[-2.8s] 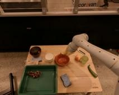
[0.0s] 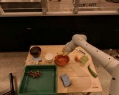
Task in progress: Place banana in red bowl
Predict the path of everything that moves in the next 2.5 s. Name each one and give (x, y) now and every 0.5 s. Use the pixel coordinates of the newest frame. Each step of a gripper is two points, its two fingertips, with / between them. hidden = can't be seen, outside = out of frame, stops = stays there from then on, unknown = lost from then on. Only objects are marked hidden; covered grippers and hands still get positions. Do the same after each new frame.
yellow banana: (62, 53) (62, 54) (62, 54) (62, 54) (62, 58) (61, 60)
robot's right gripper: (63, 53)/(62, 52) (62, 54)/(62, 52) (62, 54)/(62, 52) (63, 57)/(61, 50) (64, 59)/(60, 48) (64, 59)/(60, 48)

